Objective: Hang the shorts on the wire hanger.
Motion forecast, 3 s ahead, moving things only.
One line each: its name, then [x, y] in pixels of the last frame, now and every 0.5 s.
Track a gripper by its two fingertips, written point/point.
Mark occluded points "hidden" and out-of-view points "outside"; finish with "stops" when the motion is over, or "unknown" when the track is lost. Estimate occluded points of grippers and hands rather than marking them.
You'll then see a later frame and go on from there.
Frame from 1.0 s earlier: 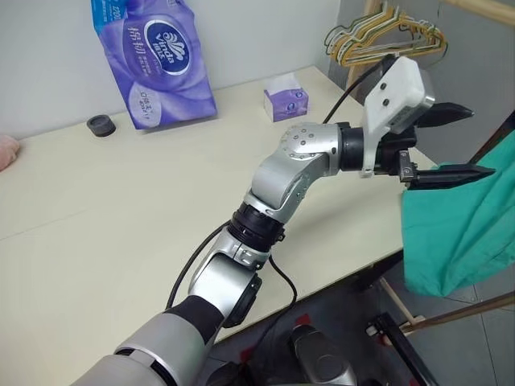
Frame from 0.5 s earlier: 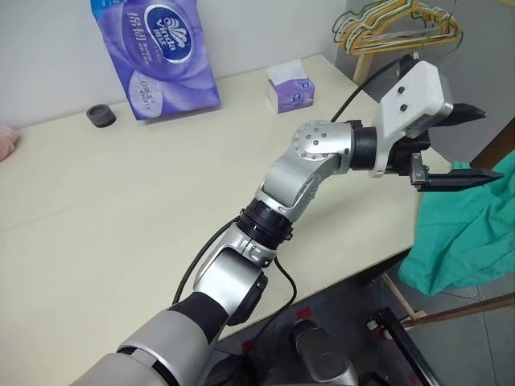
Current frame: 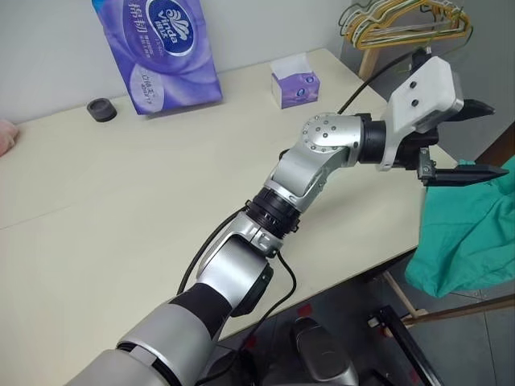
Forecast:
green shorts: [464, 228] [470, 228] [484, 247] [490, 281] [488, 265] [491, 275] [495, 269]
left gripper: [495, 110]/[509, 171] [495, 105]/[510, 166] [502, 99]/[513, 163] [508, 97]/[513, 162] [511, 103]/[513, 170] [513, 105]/[513, 171] [461, 106]/[480, 159]

